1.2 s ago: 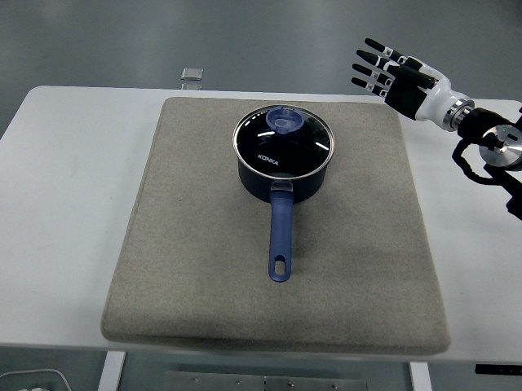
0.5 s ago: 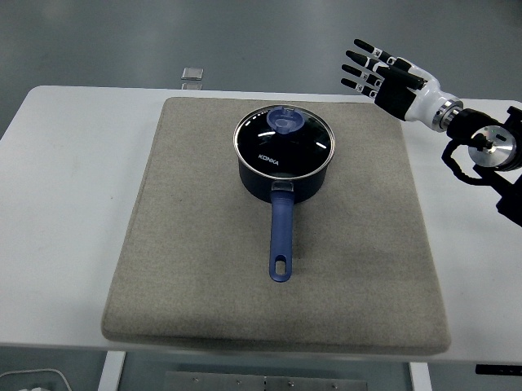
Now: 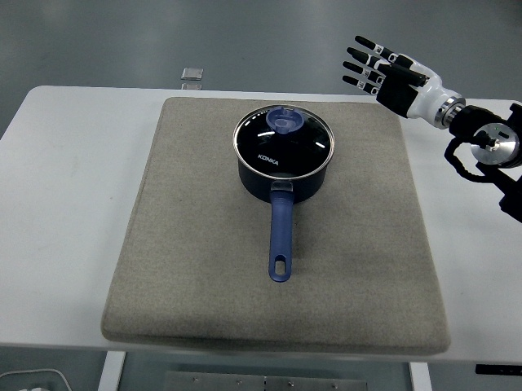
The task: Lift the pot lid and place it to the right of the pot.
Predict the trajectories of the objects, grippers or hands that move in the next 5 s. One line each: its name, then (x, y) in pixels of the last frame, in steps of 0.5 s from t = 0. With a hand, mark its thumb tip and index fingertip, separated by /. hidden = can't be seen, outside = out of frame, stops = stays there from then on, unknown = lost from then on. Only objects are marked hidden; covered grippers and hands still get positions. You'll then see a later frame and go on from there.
glass pot lid with blue knob: (284, 142) (284, 142) (284, 142) (284, 142) (284, 142) (284, 142) (284, 142) (284, 142) (284, 141) (289, 132) (322, 105)
black and white robot hand: (365, 59)/(356, 37) (339, 55)/(340, 26) (312, 64)/(311, 26) (298, 112)/(281, 67) (295, 140)/(267, 94) (293, 145)/(260, 102) (289, 141)/(260, 103) (284, 141)/(258, 111) (283, 138)/(261, 115) (288, 128)/(267, 106) (318, 99)/(301, 78)

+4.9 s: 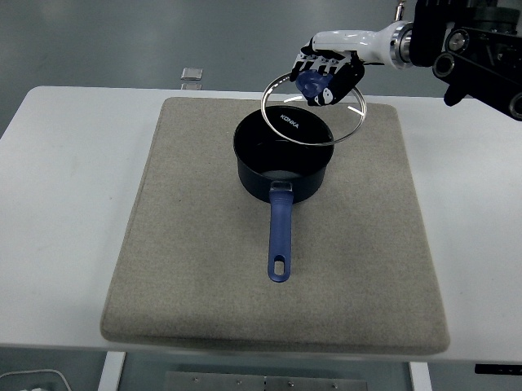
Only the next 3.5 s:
glass pot lid with blue knob: (314, 108) (347, 108) (367, 116) (380, 131) (387, 166) stops
black and white robot hand: (310, 103)/(291, 80) (343, 99)/(329, 81) (361, 107)/(351, 90) (370, 119)/(362, 105) (369, 140)/(364, 132) (366, 118)/(358, 110) (351, 72)/(348, 48) (357, 47)/(359, 25)

